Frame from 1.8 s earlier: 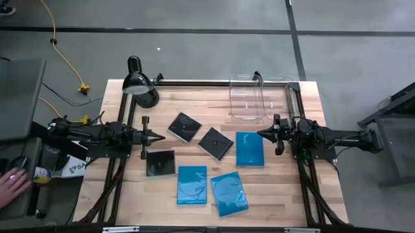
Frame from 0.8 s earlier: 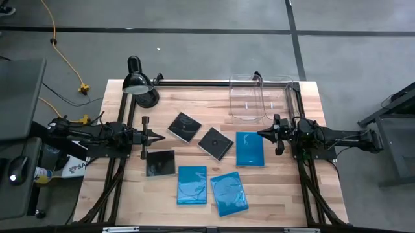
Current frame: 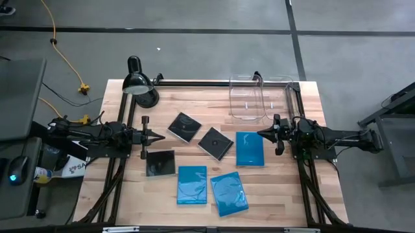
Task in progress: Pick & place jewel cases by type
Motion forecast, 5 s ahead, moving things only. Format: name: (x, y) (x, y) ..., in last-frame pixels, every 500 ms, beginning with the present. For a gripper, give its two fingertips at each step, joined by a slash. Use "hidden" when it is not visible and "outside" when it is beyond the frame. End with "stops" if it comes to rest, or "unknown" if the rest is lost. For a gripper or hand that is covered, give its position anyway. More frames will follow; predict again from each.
robot's left gripper: (165, 139)/(165, 139) (165, 137)/(165, 137) (163, 130)/(163, 130) (158, 121)/(158, 121) (157, 116)/(157, 116) (163, 117)/(163, 117) (161, 109)/(161, 109) (165, 118)/(165, 118) (167, 128)/(167, 129) (164, 128)/(168, 132) (166, 122)/(171, 124)
robot's right gripper: (257, 134)/(257, 134) (257, 134)/(257, 134) (257, 134)/(257, 134) (257, 134)/(257, 134) (261, 125)/(261, 125) (274, 106)/(274, 106) (259, 96)/(259, 96) (229, 110)/(229, 110) (216, 118)/(216, 118) (211, 123)/(211, 123) (205, 127)/(210, 124)

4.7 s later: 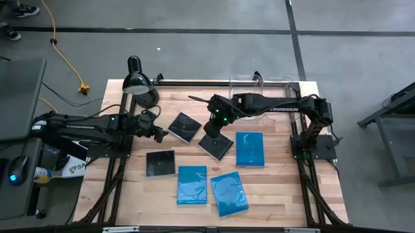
black CD jewel case: (185, 127) (185, 127) (185, 127) (185, 127) (185, 127) (185, 127) (185, 127) (185, 127) (184, 129) (186, 137) (188, 142)
robot's left gripper: (164, 128)/(169, 132) (167, 122)/(172, 125) (169, 126)/(173, 129) (167, 123)/(172, 126) (167, 123)/(172, 126) (167, 123)/(171, 127) (167, 123)/(171, 127) (168, 126)/(173, 131) (169, 127)/(173, 132) (171, 139)/(175, 145) (171, 147)/(175, 153)
robot's right gripper: (211, 125)/(213, 123) (199, 124)/(204, 122) (201, 119)/(207, 118) (198, 124)/(203, 124) (192, 129)/(197, 128) (197, 120)/(202, 117) (198, 124)/(202, 119) (196, 129)/(200, 124) (195, 134)/(199, 129) (196, 139)/(199, 134) (202, 146)/(207, 142)

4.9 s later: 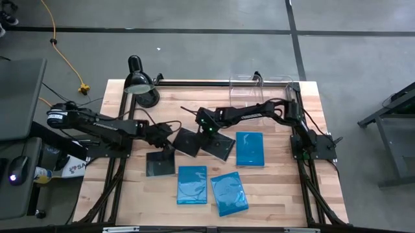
black CD jewel case: (218, 146) (221, 148) (224, 150) stops
robot's right gripper: (201, 144)/(205, 140) (206, 147)/(211, 143) (207, 152)/(213, 148) (201, 152)/(208, 151) (199, 147)/(206, 148) (198, 146)/(205, 147) (198, 146)/(205, 146) (199, 146)/(206, 147) (199, 146)/(206, 146) (199, 143)/(206, 143) (195, 139)/(202, 138)

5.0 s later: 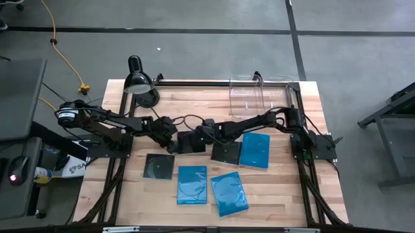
black CD jewel case: (191, 142) (191, 142) (191, 146) (191, 146) (194, 142) (199, 137) stops
robot's left gripper: (175, 149)/(180, 153) (176, 148)/(180, 152) (176, 148)/(180, 152) (176, 148)/(180, 152) (177, 148)/(181, 152) (181, 144)/(184, 149) (182, 140)/(186, 145) stops
robot's right gripper: (195, 139)/(202, 138) (194, 143)/(201, 142) (196, 149)/(203, 147) (196, 149)/(203, 148) (190, 141)/(196, 139) (185, 136)/(190, 134) (202, 136)/(209, 134) (207, 132)/(214, 130) (207, 135)/(214, 134) (206, 137)/(212, 137) (203, 133)/(210, 133)

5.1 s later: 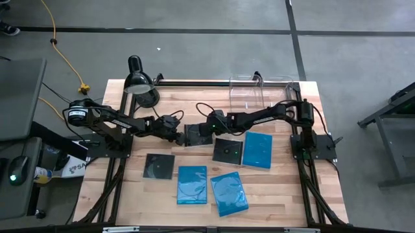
black CD jewel case: (198, 135) (198, 135) (196, 133) (193, 132) (193, 132) (193, 130) (195, 129) (195, 128) (193, 127) (193, 125) (197, 117)
robot's left gripper: (184, 141)/(189, 143) (184, 141)/(189, 144) (184, 141)/(189, 143) (184, 140)/(189, 143) (184, 140)/(189, 143) (186, 139)/(191, 142) (187, 139)/(191, 142) (187, 139)/(191, 142) (187, 139)/(191, 143) (188, 138)/(191, 144) (191, 130)/(192, 138)
robot's right gripper: (203, 132)/(209, 132) (202, 133)/(208, 133) (198, 130)/(204, 129) (194, 130)/(199, 129) (194, 130)/(200, 130) (192, 133)/(197, 133) (193, 136)/(199, 135) (195, 133)/(198, 132) (197, 131)/(198, 131) (197, 132)/(197, 132) (203, 125)/(203, 125)

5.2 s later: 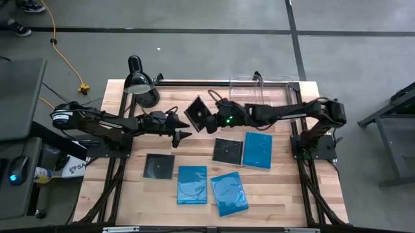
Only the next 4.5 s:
black CD jewel case: (198, 114) (212, 90) (235, 81) (265, 93) (316, 138) (313, 117) (299, 89) (294, 77) (288, 71) (282, 94)
robot's right gripper: (206, 119)/(206, 119) (220, 98)/(220, 97) (242, 81)/(242, 81) (274, 93)/(273, 93) (315, 133)/(315, 133) (318, 135)/(317, 134) (283, 77)/(282, 76) (280, 66)/(280, 66) (293, 82)/(294, 82) (284, 100)/(284, 100)

